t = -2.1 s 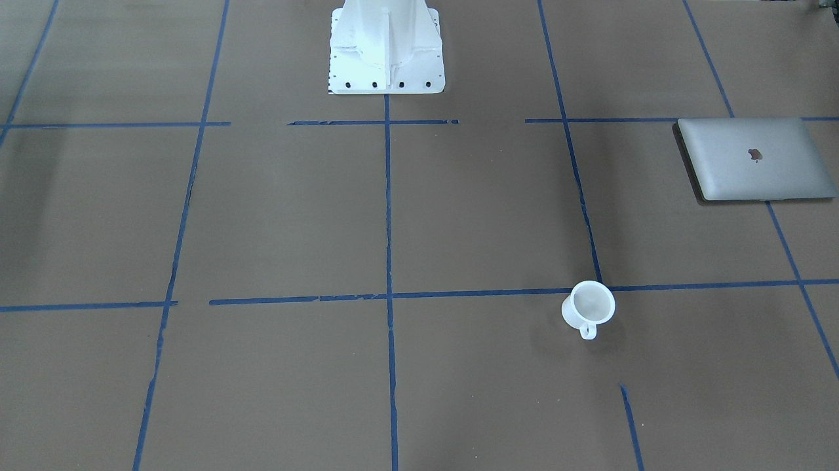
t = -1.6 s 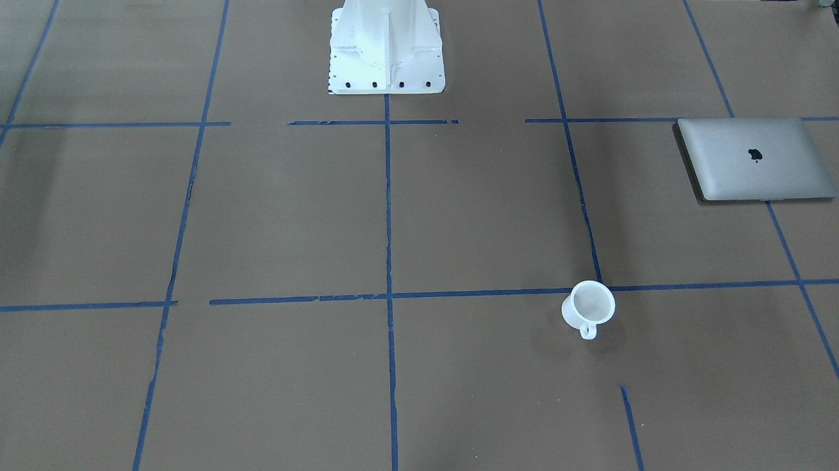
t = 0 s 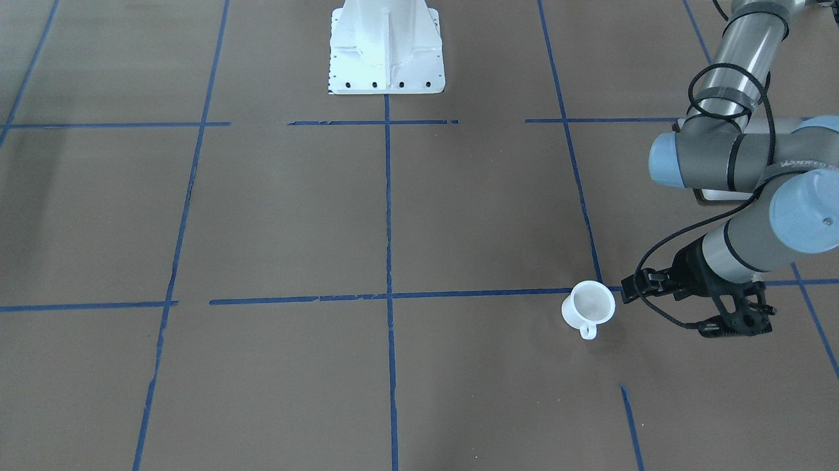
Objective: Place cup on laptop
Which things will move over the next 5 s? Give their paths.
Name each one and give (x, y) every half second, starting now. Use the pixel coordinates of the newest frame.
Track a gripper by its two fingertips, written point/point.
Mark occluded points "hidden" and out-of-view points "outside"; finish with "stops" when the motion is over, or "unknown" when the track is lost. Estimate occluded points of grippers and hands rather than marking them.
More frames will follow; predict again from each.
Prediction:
white cup with handle: (589, 307) (589, 307) (592, 306) (597, 304) (601, 303) (650, 262) (713, 211) (776, 159) (781, 146) (777, 143) (772, 142)
robot's left gripper: (671, 295)/(624, 296) (643, 329)/(596, 332) (619, 333)/(576, 334) (596, 334)/(577, 334) (595, 336)/(587, 336) (654, 309)/(646, 309) (751, 246)/(743, 246) (788, 186)/(781, 186) (791, 170)/(784, 171) (785, 169)/(779, 169) (778, 167)/(772, 168)

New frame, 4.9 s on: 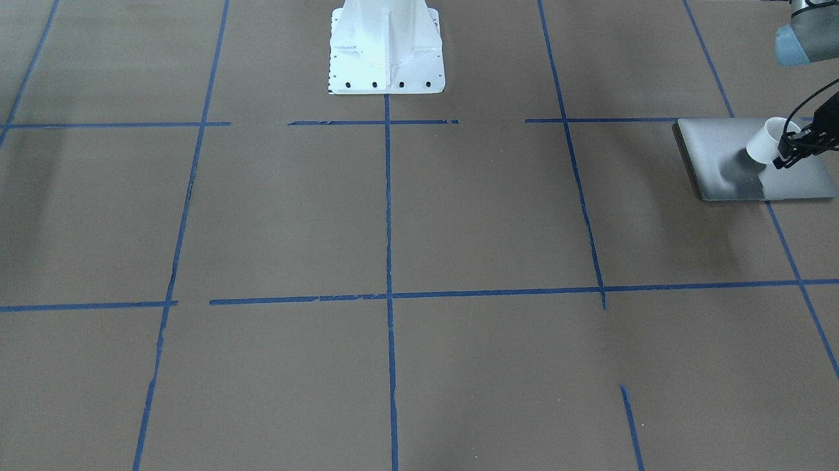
robot's left gripper: (778, 167)/(772, 168) (776, 169)/(770, 170) (776, 172)/(767, 173) (790, 168)/(757, 167) outside/(803, 157) outside outside outside outside outside outside

